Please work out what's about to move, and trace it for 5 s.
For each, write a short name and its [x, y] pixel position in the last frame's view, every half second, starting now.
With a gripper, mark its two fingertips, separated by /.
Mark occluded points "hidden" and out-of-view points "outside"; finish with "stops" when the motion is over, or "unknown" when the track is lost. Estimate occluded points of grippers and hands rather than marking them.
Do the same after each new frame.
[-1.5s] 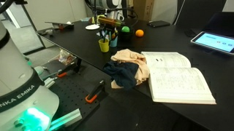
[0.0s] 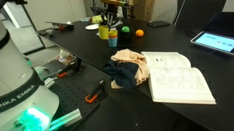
yellow-green plastic cup: [104, 32] [106, 26] [108, 25] [110, 26] [113, 27] [115, 27] [114, 27] [112, 27] [111, 30] [110, 34] [110, 34]
gripper: [110, 31]/[109, 31] [111, 23]/[110, 23] [114, 22]/[113, 22] [114, 24]/[113, 24] [117, 24]/[116, 24] [121, 24]/[120, 24] [119, 24]/[119, 24] [117, 25]/[116, 25] [116, 26]/[115, 26] [115, 28]/[114, 29] [118, 29]/[110, 29]

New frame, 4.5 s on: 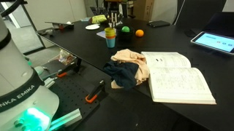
gripper: [116, 29]/[113, 29] [118, 28]/[110, 29] [120, 26]/[109, 26] [121, 18]/[110, 19] stops

